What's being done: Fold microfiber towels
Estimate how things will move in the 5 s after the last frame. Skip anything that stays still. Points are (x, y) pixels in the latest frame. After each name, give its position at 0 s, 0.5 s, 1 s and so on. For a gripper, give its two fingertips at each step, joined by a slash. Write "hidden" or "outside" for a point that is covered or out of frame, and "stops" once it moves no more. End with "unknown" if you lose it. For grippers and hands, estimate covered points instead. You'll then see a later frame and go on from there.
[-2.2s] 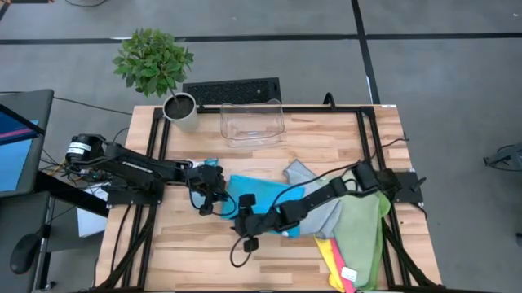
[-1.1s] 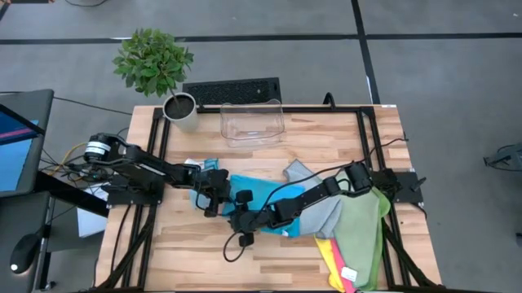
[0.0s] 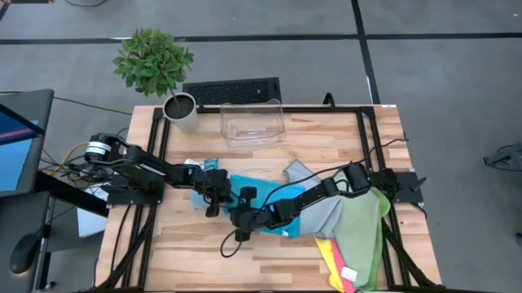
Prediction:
robot's left gripper: (232, 202)/(232, 202) (232, 202)/(232, 202) (232, 202)/(232, 202) (232, 202)/(232, 202) (232, 201)/(232, 201) (232, 201)/(232, 201) (232, 202)/(232, 202) (232, 202)/(232, 202) (233, 200)/(232, 201) (234, 197)/(233, 207) (224, 205)/(220, 216)
robot's right gripper: (229, 209)/(229, 208) (235, 210)/(235, 209) (227, 234)/(226, 232) (227, 223)/(227, 220) (226, 225)/(226, 224) (247, 226)/(247, 225) (293, 234)/(294, 233) (295, 237)/(295, 235) (287, 232)/(287, 223) stops

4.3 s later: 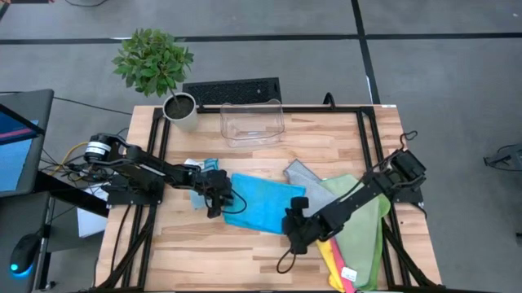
robot's left gripper: (233, 198)/(232, 204) (226, 199)/(224, 211) (224, 210)/(220, 219) (225, 212)/(224, 216) (221, 206)/(218, 211) (224, 207)/(221, 214) (224, 208)/(224, 208) stops

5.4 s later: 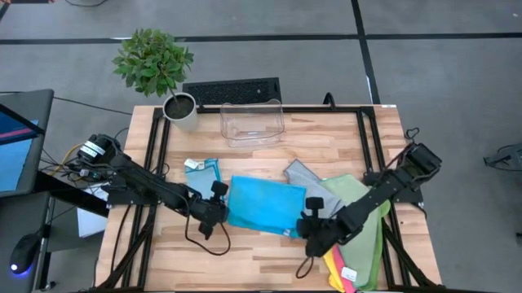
robot's left gripper: (229, 209)/(229, 209) (228, 212)/(228, 212) (228, 214)/(228, 214) (227, 222)/(227, 222) (226, 225)/(226, 225) (227, 211)/(227, 211) (225, 207)/(225, 207) (226, 212)/(226, 212) stops
robot's right gripper: (297, 225)/(297, 225) (297, 230)/(297, 230) (298, 232)/(298, 231) (300, 235)/(300, 234) (300, 236)/(300, 234) (300, 235)/(300, 234) (299, 234)/(299, 232) (299, 235)/(300, 233) (291, 246)/(291, 237) (256, 214)/(256, 205) (237, 207)/(234, 198)

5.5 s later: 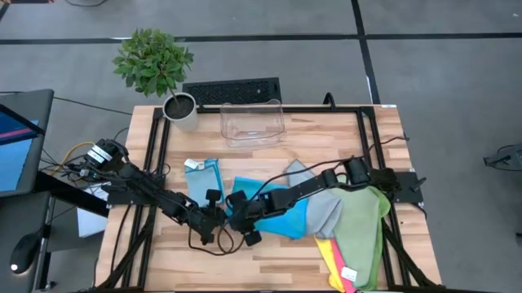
robot's right gripper: (232, 228)/(229, 221) (230, 228)/(228, 220) (236, 230)/(235, 222) (229, 229)/(228, 221) (230, 229)/(230, 221) (230, 227)/(229, 222) (226, 221)/(226, 220) (228, 229)/(228, 227) (228, 228)/(228, 219) (228, 219)/(228, 218) (225, 216)/(226, 216)

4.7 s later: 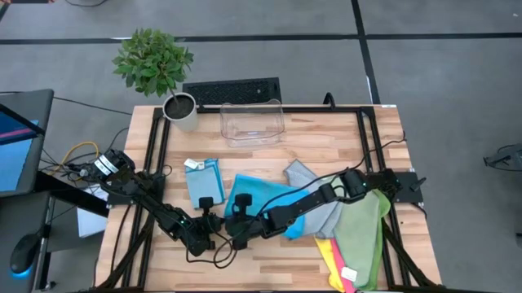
robot's left gripper: (225, 221)/(225, 221) (221, 215)/(221, 215) (224, 210)/(224, 210) (227, 214)/(227, 214) (228, 215)/(228, 215) (228, 217)/(228, 217) (226, 222)/(226, 222) (223, 218)/(223, 218) (223, 219)/(223, 219) (220, 215)/(220, 215) (224, 214)/(224, 214)

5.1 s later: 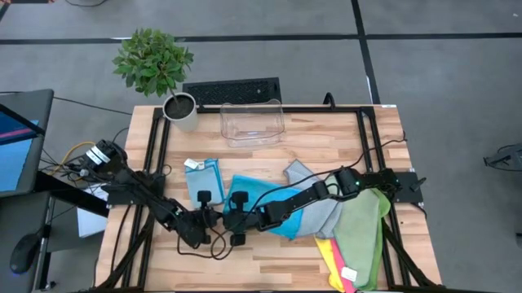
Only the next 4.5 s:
robot's right gripper: (224, 217)/(224, 216) (225, 218)/(225, 217) (224, 222)/(224, 217) (226, 225)/(226, 215) (250, 225)/(251, 219) (247, 223)/(248, 218) (240, 197)/(241, 192) (242, 175)/(244, 171) (238, 175)/(239, 172) (236, 183)/(236, 182)

